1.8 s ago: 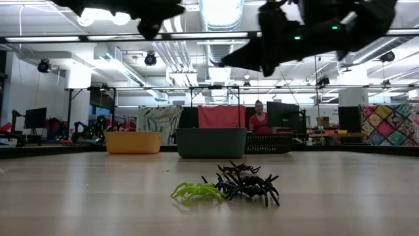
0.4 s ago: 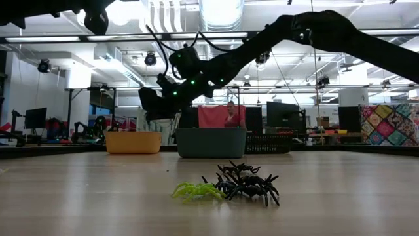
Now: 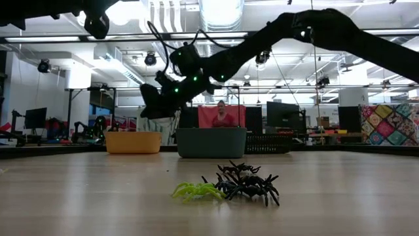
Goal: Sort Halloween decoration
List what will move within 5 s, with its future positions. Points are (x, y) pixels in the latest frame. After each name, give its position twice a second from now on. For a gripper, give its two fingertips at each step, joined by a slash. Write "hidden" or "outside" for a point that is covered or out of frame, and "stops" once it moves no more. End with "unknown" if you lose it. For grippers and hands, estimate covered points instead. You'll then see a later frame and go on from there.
robot's left gripper: outside (139, 24)/(136, 15) (136, 55)/(134, 45) (105, 98)/(102, 87) (42, 156)/(43, 146) (40, 159)/(44, 151) (19, 135)/(21, 129) outside outside outside outside
robot's right gripper: (145, 113)/(150, 114) (184, 80)/(186, 82) (225, 51)/(224, 54) (256, 48)/(253, 53) (256, 52)/(254, 57) (268, 73)/(266, 77) (277, 91)/(276, 95) (272, 86)/(270, 89) (264, 81)/(263, 84) stops

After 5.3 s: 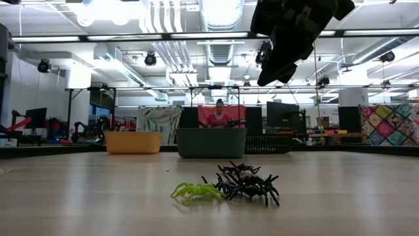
green toy spider: (1, 171) (1, 171) (1, 171) (1, 171) (3, 173) (3, 173) (4, 173) (5, 173) (10, 173) (13, 174) (14, 174)
robot's left gripper: outside outside outside outside outside outside outside outside (7, 69)/(7, 69) outside outside
robot's right gripper: (262, 79)/(261, 83) (262, 79)/(261, 83) (263, 80)/(261, 83) (263, 79)/(261, 83) (267, 84)/(265, 88) (269, 88)/(268, 92) (266, 86)/(264, 89) (266, 86)/(264, 89) (267, 83)/(265, 87) stops

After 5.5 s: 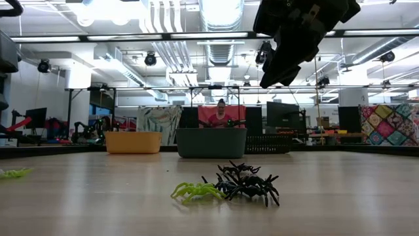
black toy spider: hidden hidden hidden hidden hidden (27, 25) (129, 35) (148, 95) (139, 115) (140, 123) hidden
robot's left gripper: outside outside outside outside outside (25, 36)/(25, 36) (133, 48)/(133, 48) (152, 99)/(152, 99) (140, 115)/(140, 115) (141, 124)/(141, 124) (149, 135)/(149, 135)
robot's right gripper: (266, 81)/(264, 85) (259, 75)/(257, 79) (256, 72)/(254, 76) (247, 62)/(245, 67) (247, 62)/(245, 67) (246, 62)/(245, 66) (240, 65)/(239, 69) (217, 58)/(219, 59) (229, 73)/(231, 74) (232, 83)/(234, 85) (232, 81)/(235, 83)

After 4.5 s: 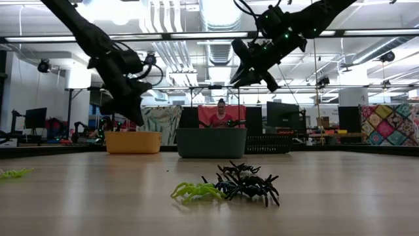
robot's left gripper: (141, 124)/(141, 124) (149, 135)/(149, 135) (149, 135)/(150, 135) (153, 120)/(157, 117) (165, 58)/(167, 54) (181, 31)/(180, 26) (175, 33)/(175, 27) (179, 38)/(179, 33) (181, 35)/(180, 30) (182, 31)/(182, 24) (160, 56)/(159, 46)
robot's right gripper: (232, 83)/(234, 85) (232, 81)/(235, 83) (233, 82)/(235, 84) (233, 82)/(235, 84) (217, 68)/(219, 69) (206, 62)/(207, 63) (207, 48)/(207, 51) (207, 47)/(207, 49) (207, 45)/(207, 47) (206, 53)/(208, 56) (203, 41)/(204, 47)

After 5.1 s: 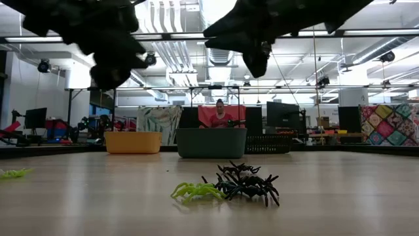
black toy spider: (234, 170) (234, 170) (234, 170) (189, 174) (153, 177) stops
robot's left gripper: (147, 65)/(146, 54) (136, 105)/(132, 98) (177, 102)/(173, 94) (199, 91)/(196, 83) (201, 90)/(199, 81) (224, 100)/(223, 92) (240, 151)/(240, 150) (235, 169)/(235, 169) (230, 174)/(230, 174) stops
robot's right gripper: (205, 39)/(206, 45) (262, 111)/(264, 116) (268, 139)/(265, 140) (252, 168)/(250, 166) (247, 128)/(246, 129) (251, 128)/(256, 138) (262, 139)/(270, 150) (269, 145)/(267, 148) (266, 146)/(262, 146) (263, 171)/(256, 161) (253, 168)/(245, 158)

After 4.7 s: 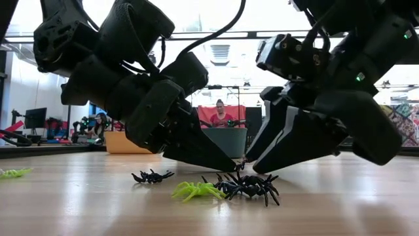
small black toy spider: (239, 166) (239, 166) (238, 165) (238, 159) (234, 138) (218, 99) (187, 77) (164, 92) (150, 102) hidden hidden
robot's left gripper: (229, 176)/(229, 176) (230, 175)/(230, 175) (231, 173)/(231, 173) (233, 168)/(233, 168) (227, 133)/(227, 133) (190, 61)/(190, 61) (157, 19)/(157, 19) outside outside (122, 19)/(122, 19) (94, 54)/(94, 54)
robot's right gripper: (258, 172)/(251, 161) (251, 167)/(243, 156) (246, 172)/(240, 164) (243, 166)/(243, 166) (242, 145)/(242, 145) (226, 105)/(226, 105) (190, 73)/(190, 73) (168, 79)/(168, 79) (149, 112)/(150, 112) (156, 113)/(162, 114) (188, 71)/(191, 73)

